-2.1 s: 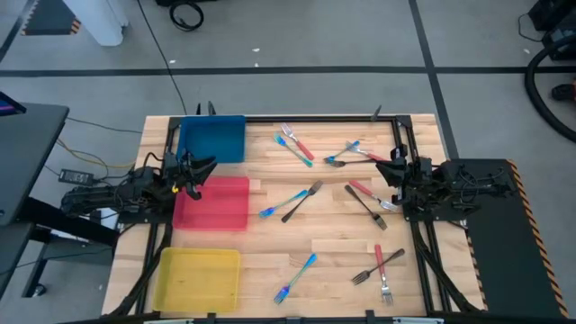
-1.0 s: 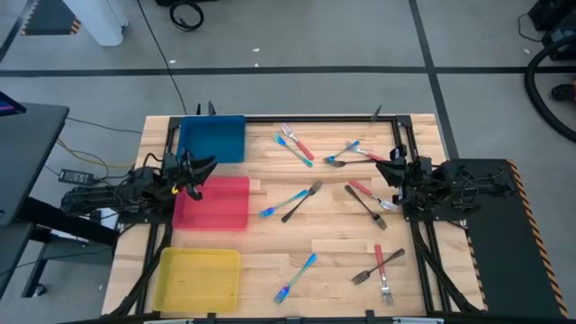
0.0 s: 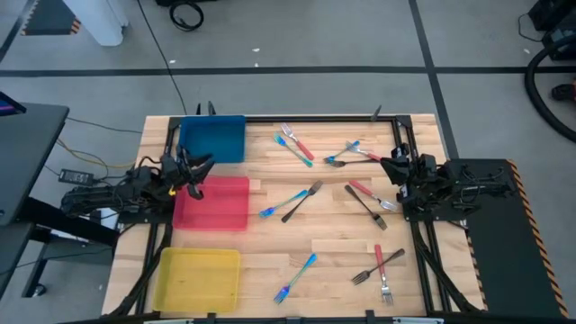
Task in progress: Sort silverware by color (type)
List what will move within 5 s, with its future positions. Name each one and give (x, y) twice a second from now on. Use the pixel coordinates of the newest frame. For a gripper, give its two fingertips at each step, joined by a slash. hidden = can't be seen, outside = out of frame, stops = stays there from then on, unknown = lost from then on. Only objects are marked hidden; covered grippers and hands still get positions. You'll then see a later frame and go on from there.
robot's left gripper: (212, 154)/(214, 161) (210, 153)/(212, 159) (210, 153)/(212, 159) (212, 154)/(214, 161) (229, 155)/(232, 162) (263, 163)/(267, 171) (282, 184)/(284, 192) (283, 193)/(286, 200) stops
robot's right gripper: (381, 161)/(381, 158) (376, 164)/(376, 162) (371, 168)/(371, 162) (369, 167)/(370, 160) (370, 161)/(371, 155) (370, 159)/(371, 153) (369, 160)/(370, 154) (369, 159)/(371, 153) (370, 157)/(372, 151) (366, 161)/(367, 155) (363, 164)/(364, 158)

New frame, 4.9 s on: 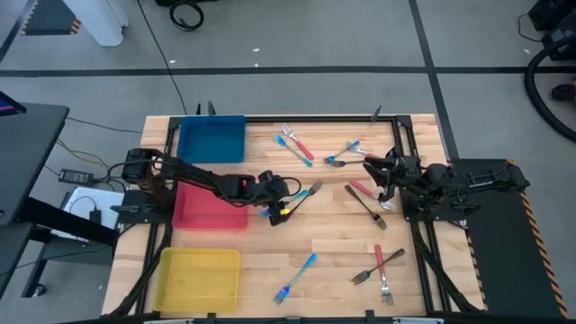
iridescent blue fork: (284, 203) (284, 202) (284, 201) (281, 200) (273, 192) (254, 186) (227, 187) (216, 194) stops
robot's left gripper: (287, 195)/(289, 203) (285, 196)/(288, 204) (287, 199)/(288, 201) (287, 198)/(287, 199) (289, 188)/(289, 189) (258, 184)/(258, 185) (228, 183)/(228, 184) (224, 195)/(225, 196) (225, 194)/(227, 198) (237, 191)/(240, 196) (251, 181)/(253, 187)

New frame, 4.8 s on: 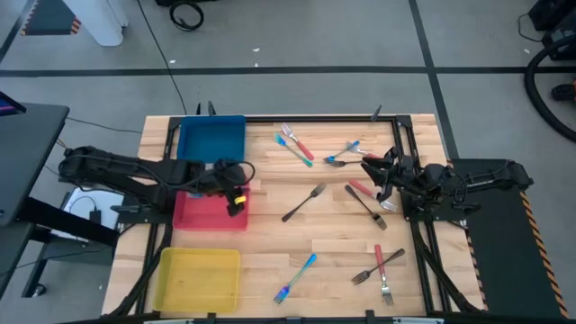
pink-handled fork: (369, 154) (369, 154) (369, 154) (369, 154) (369, 154) (369, 154) (372, 152) (372, 152) (371, 154) (365, 154) (352, 153)
robot's right gripper: (361, 163)/(363, 157) (358, 150)/(362, 145) (359, 142)/(363, 137) (360, 151)/(364, 147) (363, 155)/(367, 151) (361, 155)/(364, 151) (362, 151)/(366, 146) (364, 153)/(368, 149) (365, 151)/(366, 150) (360, 150)/(360, 150) (354, 146)/(354, 146)

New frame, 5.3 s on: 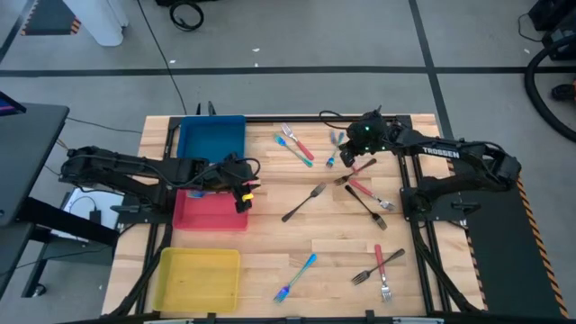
pink-handled fork: (345, 153) (320, 171) (313, 189) (312, 194) (311, 190) (310, 185) (297, 178) (285, 171) (273, 164) hidden hidden
robot's left gripper: (259, 179)/(261, 185) (280, 184)/(281, 190) (301, 184)/(301, 191) (303, 186)/(302, 193) (304, 180)/(303, 187) (304, 170)/(304, 177) (304, 175)/(303, 176) (304, 174)/(304, 174) (281, 160)/(281, 160) (246, 137)/(246, 137) (227, 136)/(227, 136)
robot's right gripper: (337, 148)/(337, 148) (312, 168)/(312, 168) (310, 190)/(310, 190) (310, 191)/(310, 191) (308, 187)/(308, 187) (308, 185)/(308, 185) (308, 184)/(308, 184) (308, 183)/(307, 178) (308, 187)/(308, 181) (307, 176)/(307, 170) (307, 174)/(308, 168)

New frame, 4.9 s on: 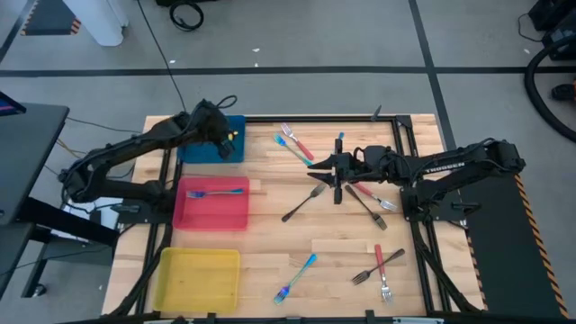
dark metal fork: (304, 202) (304, 202) (304, 202) (304, 202) (304, 202) (304, 202) (304, 201) (301, 199) (298, 198) (290, 198) (266, 209)
robot's left gripper: (228, 134)/(228, 134) (226, 139)/(228, 141) (242, 143)/(245, 146) (279, 182)/(280, 186) (296, 198)/(297, 202) (308, 200)/(309, 204) (307, 195)/(308, 199) (306, 198)/(308, 201) (305, 198)/(305, 198) (297, 194)/(297, 195) (279, 189)/(279, 189)
robot's right gripper: (307, 174)/(308, 168) (307, 175)/(308, 169) (307, 175)/(308, 169) (307, 171)/(308, 165) (308, 170)/(308, 164) (307, 170)/(308, 164) (308, 170)/(308, 164) (308, 170)/(308, 164) (308, 170)/(308, 164) (314, 171)/(315, 165) (324, 179)/(324, 173)

